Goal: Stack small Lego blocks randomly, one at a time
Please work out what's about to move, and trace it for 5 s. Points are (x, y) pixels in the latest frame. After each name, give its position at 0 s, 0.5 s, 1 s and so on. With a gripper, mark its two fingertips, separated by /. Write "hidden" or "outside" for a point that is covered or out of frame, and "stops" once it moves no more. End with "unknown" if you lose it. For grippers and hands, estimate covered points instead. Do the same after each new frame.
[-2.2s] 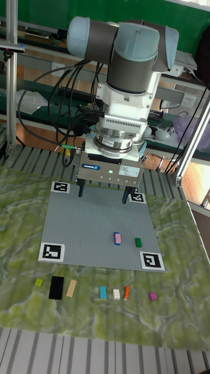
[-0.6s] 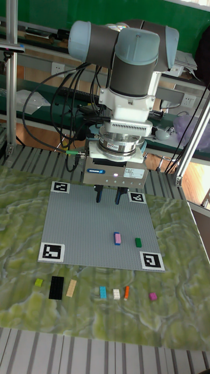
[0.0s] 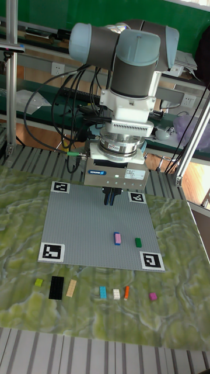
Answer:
robot gripper: (106, 204)/(111, 205) (105, 204)/(111, 204) (105, 203)/(110, 203) (106, 202)/(112, 202) (109, 201)/(115, 201) (112, 200)/(118, 200) (112, 198)/(118, 198) (110, 196)/(116, 197) (106, 195)/(112, 196) (106, 201)/(111, 202) (108, 217)/(114, 218)

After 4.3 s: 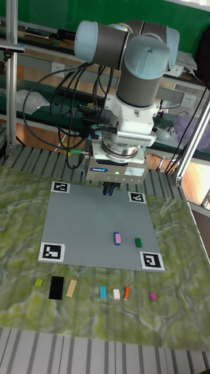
robot gripper: (105, 195)/(110, 195) (107, 211)/(113, 211) (110, 227)/(116, 227) (115, 240)/(121, 240) (119, 250)/(126, 250) (117, 253)/(127, 253) (117, 257)/(128, 258) (118, 262)/(129, 263) (119, 267)/(130, 268) (119, 274)/(130, 274) (119, 281)/(130, 281)

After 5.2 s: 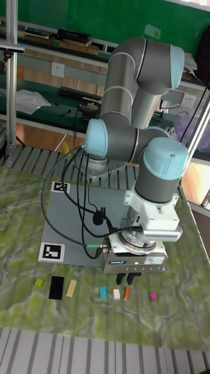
robot gripper: (118, 284)/(130, 284) (115, 288)/(126, 288) (114, 291)/(125, 291) (113, 293)/(124, 293) (112, 294)/(123, 294) (111, 293)/(122, 293) (111, 291)/(121, 291) (111, 293)/(122, 293) (112, 295)/(122, 295) stops

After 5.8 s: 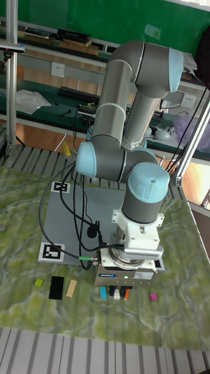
white Lego brick: (116, 294) (116, 294) (116, 294) (116, 294) (118, 289) (118, 284) (119, 280) (119, 278) (120, 276) (121, 274) (120, 267)
robot gripper: (112, 295)/(122, 296) (112, 295)/(122, 296) (112, 295)/(121, 296) (112, 295)/(121, 295) (113, 290)/(122, 290) (113, 286)/(123, 286) (114, 282)/(123, 282) (114, 280)/(124, 280) (115, 278)/(125, 278) (116, 276)/(126, 276) (116, 269)/(125, 269)

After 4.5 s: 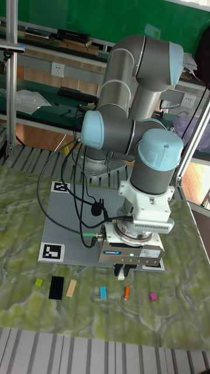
white Lego brick: (121, 274) (120, 267) (120, 262) (119, 259) (119, 257) (117, 247) (119, 244) (120, 242) (119, 240) (121, 238) (120, 237)
robot gripper: (116, 276)/(126, 276) (116, 269)/(125, 269) (115, 263)/(124, 264) (115, 261)/(123, 261) (114, 258)/(123, 259) (113, 248)/(121, 249) (115, 245)/(123, 246) (116, 243)/(124, 244) (115, 240)/(123, 241) (117, 238)/(125, 239) (116, 238)/(124, 239)

